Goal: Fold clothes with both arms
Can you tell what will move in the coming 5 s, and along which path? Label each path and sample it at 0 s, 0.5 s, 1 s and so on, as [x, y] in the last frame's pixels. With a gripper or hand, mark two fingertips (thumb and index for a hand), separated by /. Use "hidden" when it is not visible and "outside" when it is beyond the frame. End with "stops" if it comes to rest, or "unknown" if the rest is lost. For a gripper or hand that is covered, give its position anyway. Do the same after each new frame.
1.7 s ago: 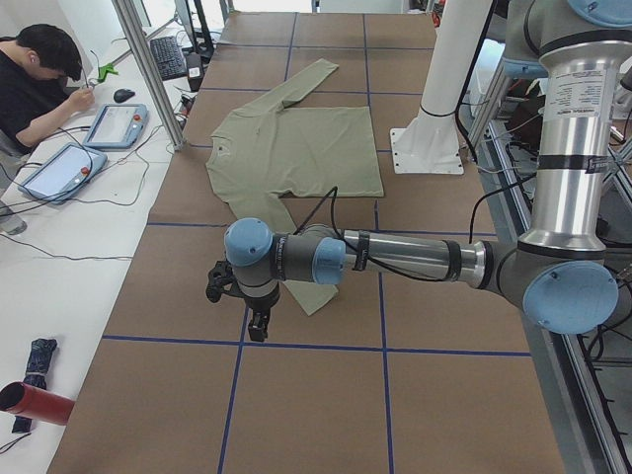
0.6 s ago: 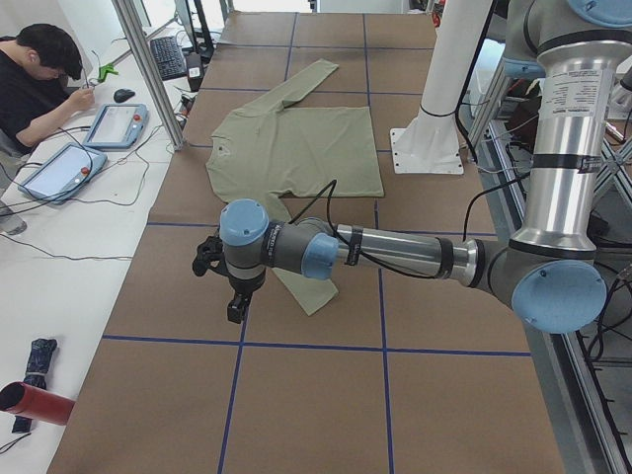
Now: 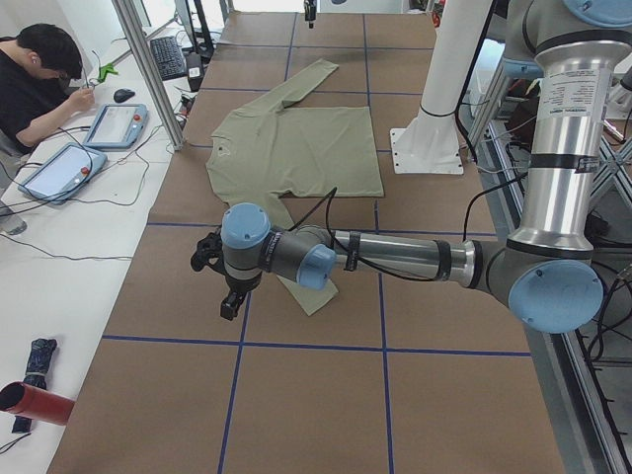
robot's right gripper: [312, 30]/[308, 23] [316, 51]/[313, 43] [323, 60]/[319, 52] [327, 65]/[323, 57] [329, 65]/[326, 57] [330, 66]/[327, 58] [330, 67]/[327, 60] [328, 65]/[328, 64] [327, 63]/[327, 63] [311, 64]/[311, 64] [282, 69]/[282, 69]

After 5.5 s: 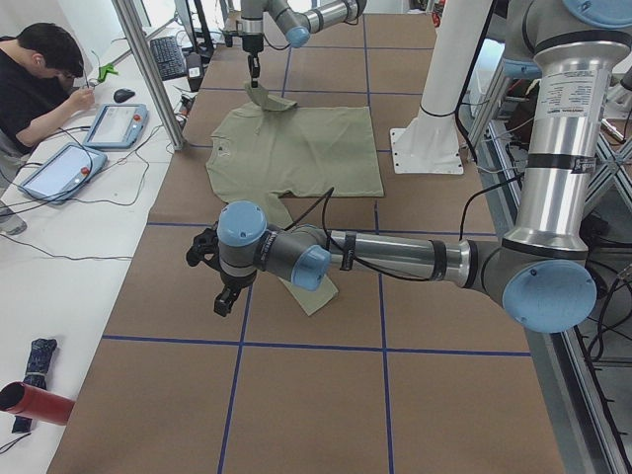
robot's left gripper: [227, 309]/[246, 280] [228, 314]/[247, 285] [230, 321]/[248, 290] [230, 321]/[248, 291] [229, 320]/[247, 290] [226, 320]/[244, 290] [237, 301]/[247, 270] [273, 291]/[274, 262] [305, 289]/[300, 262] [316, 301]/[309, 276] [319, 309]/[312, 284]
robot's right gripper: [255, 89]/[255, 89] [259, 125]/[258, 124] [279, 153]/[279, 153] [282, 165]/[281, 164] [277, 171]/[275, 168] [278, 175]/[272, 164] [281, 168]/[277, 156] [283, 130]/[283, 117] [282, 91]/[283, 79] [287, 77]/[288, 67] [288, 77]/[288, 66]

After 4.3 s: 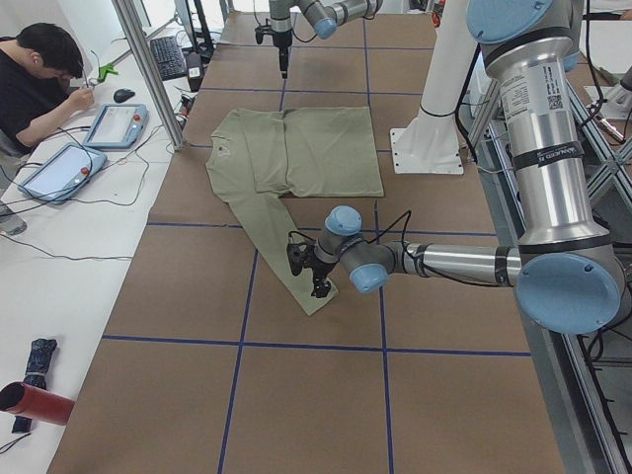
hand on the right: [89, 89]/[93, 87] [89, 89]/[93, 87] [90, 89]/[94, 87] [91, 88]/[95, 86] [78, 79]/[82, 77] [43, 57]/[50, 57] [26, 55]/[32, 54] [9, 53]/[13, 52] outside outside outside
hand on the left: [83, 88]/[87, 86] [83, 88]/[87, 86] [83, 88]/[87, 86] [84, 88]/[87, 86] [66, 78]/[71, 76] [24, 55]/[31, 52] outside outside outside outside outside
robot's left gripper: [313, 294]/[307, 268] [318, 307]/[311, 282] [320, 311]/[312, 286] [321, 314]/[313, 289] [321, 314]/[313, 290] [320, 310]/[313, 292] [320, 309]/[314, 292] [320, 308]/[314, 294] [319, 305]/[315, 297] [318, 301]/[317, 297] [324, 308]/[317, 290]

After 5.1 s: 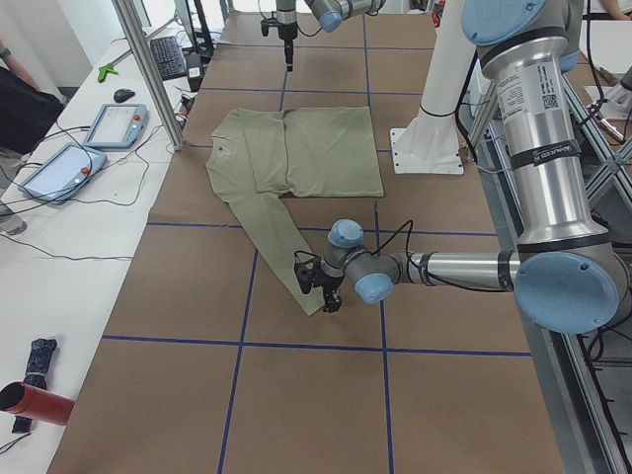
olive long-sleeve shirt: [285, 175] [285, 175] [285, 175] [285, 175] [285, 175] [286, 172] [287, 167] [288, 162] [290, 158] [293, 154] [294, 151]
robot's left gripper: [325, 310]/[317, 289] [327, 313]/[317, 289] [328, 315]/[318, 291] [326, 312]/[319, 296] [323, 305]/[322, 303] [324, 288]/[323, 288] [316, 233]/[316, 233] [292, 175]/[292, 175] [278, 128]/[278, 128] [298, 92]/[297, 92] [302, 100]/[302, 100]
robot's right gripper: [291, 73]/[291, 63] [291, 72]/[292, 62] [292, 72]/[292, 62] [293, 71]/[293, 62] [294, 71]/[294, 61] [294, 70]/[294, 61] [297, 69]/[297, 60] [308, 65]/[309, 55] [316, 61]/[316, 51] stops

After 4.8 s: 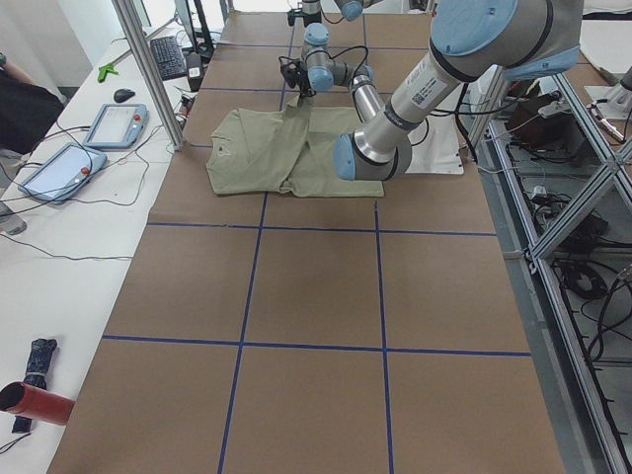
robot's left gripper: [302, 97]/[302, 97] [305, 95]/[305, 95] [312, 101]/[308, 86] [311, 120]/[306, 101] [319, 137]/[317, 117] [328, 131]/[327, 111] [328, 130]/[328, 110] [328, 130]/[328, 110] [328, 130]/[328, 109] [328, 131]/[327, 110] [329, 137]/[328, 117]
robot's right gripper: [315, 59]/[316, 49] [315, 59]/[316, 49] [315, 60]/[315, 49] [314, 62]/[314, 53] [330, 87]/[330, 77] [355, 108]/[355, 98] [361, 112]/[360, 102] [362, 114]/[361, 105] [362, 115]/[362, 107] stops

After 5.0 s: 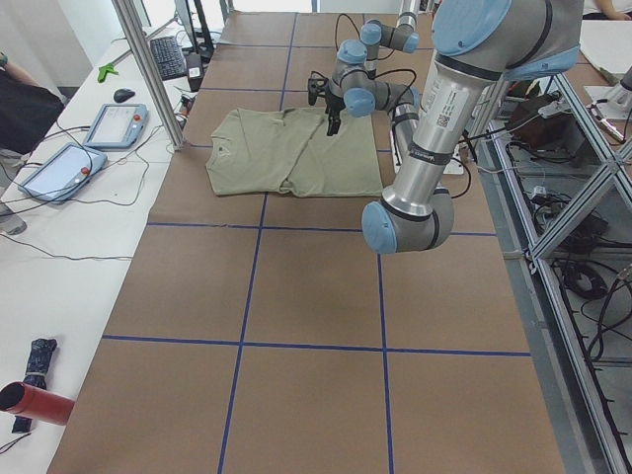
olive long-sleeve shirt: [294, 152] [294, 152] [294, 152] [294, 152] [294, 152] [294, 152] [294, 152] [294, 150] [297, 148] [306, 145] [315, 143]
robot's left gripper: [329, 136]/[328, 116] [346, 167]/[343, 148] [371, 184]/[365, 165] [379, 196]/[373, 178] [379, 198]/[373, 183] [379, 199]/[374, 186] [378, 196]/[375, 189] [377, 190]/[376, 189] [381, 174]/[381, 173] [387, 164]/[386, 164] [408, 152]/[408, 152]
robot's right gripper: [363, 111]/[363, 110] [362, 108]/[362, 108] [359, 107]/[359, 106] [359, 107]/[359, 106] [359, 107]/[359, 106] [359, 107]/[359, 106] [359, 107]/[359, 106] [359, 106]/[359, 106] [361, 97]/[361, 96] [374, 83]/[374, 83] [383, 77]/[383, 77]

